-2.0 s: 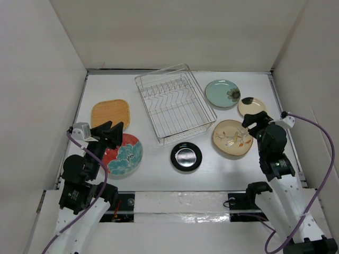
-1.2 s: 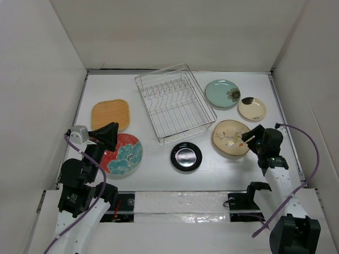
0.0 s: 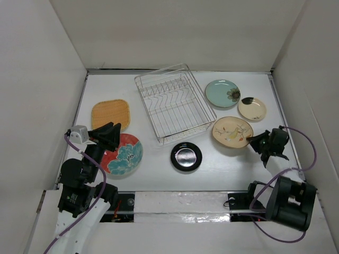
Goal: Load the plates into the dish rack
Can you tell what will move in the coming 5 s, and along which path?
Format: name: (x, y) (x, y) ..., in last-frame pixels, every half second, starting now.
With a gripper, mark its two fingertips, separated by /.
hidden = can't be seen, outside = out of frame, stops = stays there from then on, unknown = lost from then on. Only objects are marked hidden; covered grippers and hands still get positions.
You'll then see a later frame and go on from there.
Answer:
beige bird-patterned plate: (233, 132) (248, 114) (207, 68) (198, 68) (193, 74) (189, 74) (190, 73) (191, 74) (191, 77) (190, 80) (190, 80)
robot's right gripper: (247, 138)/(247, 138) (265, 120)/(265, 120) (222, 58)/(222, 58) (211, 59)/(211, 59) (201, 63)/(201, 63) (195, 61)/(195, 61) (197, 61)/(197, 61) (202, 58)/(202, 58) (204, 62)/(204, 62) (197, 69)/(197, 69) (189, 74)/(199, 70)

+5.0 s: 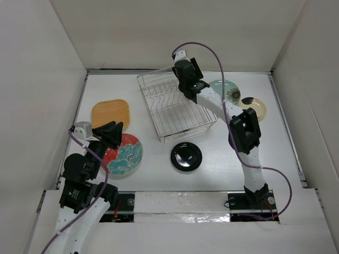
pale green flower plate: (222, 94) (222, 94) (222, 94) (222, 93) (223, 92) (224, 66) (188, 47) (187, 74) (185, 81) stops
robot's right gripper: (189, 74)/(199, 70) (238, 77)/(238, 77) (230, 103)/(234, 110) (229, 99)/(231, 105) (231, 101)/(231, 101) (235, 74)/(235, 74) (204, 49)/(204, 49) (194, 65)/(194, 65) (191, 74)/(191, 74) (187, 81)/(196, 80) (174, 81)/(174, 81)

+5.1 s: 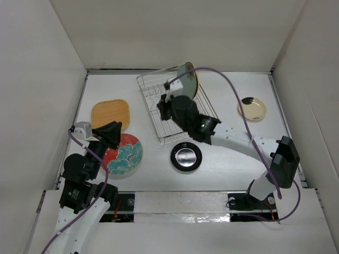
red and teal plate: (121, 155) (121, 155) (121, 155) (120, 155) (123, 156) (143, 122) (178, 69) (175, 79) (179, 72) (182, 71) (180, 80)
robot's right gripper: (157, 104)/(157, 104) (142, 160)/(150, 159) (132, 165)/(138, 168) (131, 165)/(131, 165) (136, 170)/(136, 170) (157, 127)/(157, 127) (188, 74)/(188, 74) (186, 80)/(186, 80) (189, 72)/(189, 72) (192, 71)/(192, 71) (188, 80)/(188, 80)

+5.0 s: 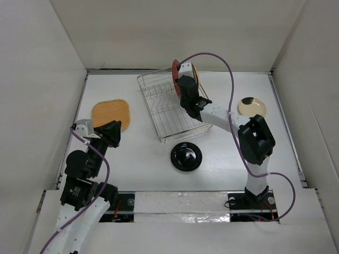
small cream plate with black patch: (252, 109) (252, 109) (252, 109) (251, 108) (249, 104) (236, 75) (182, 52) (174, 75) (173, 84) (173, 89) (174, 91)
robot's right gripper: (188, 79)/(188, 79) (180, 81)/(191, 81) (241, 96)/(241, 96) (261, 116)/(263, 123) (257, 111)/(257, 111) (249, 78)/(249, 78) (191, 52)/(191, 52) (180, 71)/(180, 71) (178, 80)/(178, 80) (174, 89)/(180, 86) (197, 125)/(201, 124)

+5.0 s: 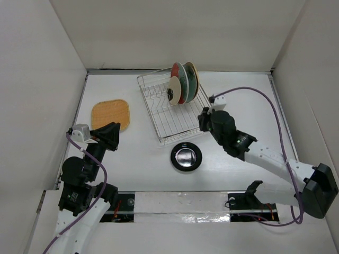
glossy black plate: (186, 157) (186, 157) (177, 168) (164, 126) hidden hidden (169, 90) stops
robot's left gripper: (114, 122)/(118, 122) (115, 122)/(119, 122) (115, 122)/(119, 122) (115, 122)/(119, 122) (115, 122)/(119, 122) (115, 122)/(119, 122) (115, 122)/(119, 122) (117, 119)/(125, 117) (108, 126)/(113, 119) (110, 141)/(112, 131) (111, 128)/(112, 126)
robot's right gripper: (198, 116)/(199, 116) (193, 149)/(198, 150) (188, 159)/(188, 159) (178, 96)/(178, 96) (179, 73)/(179, 73) (181, 74)/(181, 74) (174, 85)/(174, 85) (171, 92)/(177, 90) (180, 121)/(182, 121) (188, 123)/(191, 122) (187, 124)/(190, 123)

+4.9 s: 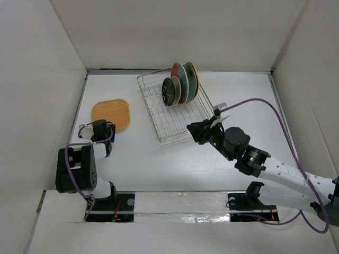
square orange wicker plate: (111, 115) (119, 115) (129, 116) (137, 119) (140, 120) (149, 105) (164, 84) (168, 76) (165, 71) (165, 72) (163, 80)
robot's left gripper: (111, 131)/(112, 124) (107, 127)/(107, 125) (102, 117)/(103, 116) (119, 115)/(120, 115) (117, 110)/(118, 110) (103, 110)/(114, 105) (110, 113)/(120, 111) (116, 116)/(127, 116) stops
robot's right gripper: (187, 125)/(190, 123) (186, 125)/(193, 122) (163, 121)/(176, 115) (154, 110)/(166, 108) (156, 113)/(156, 113) (167, 96)/(167, 96) (174, 70)/(175, 70) (174, 64)/(175, 64) (169, 58)/(169, 58) (169, 62)/(170, 62) (166, 79)/(167, 79)

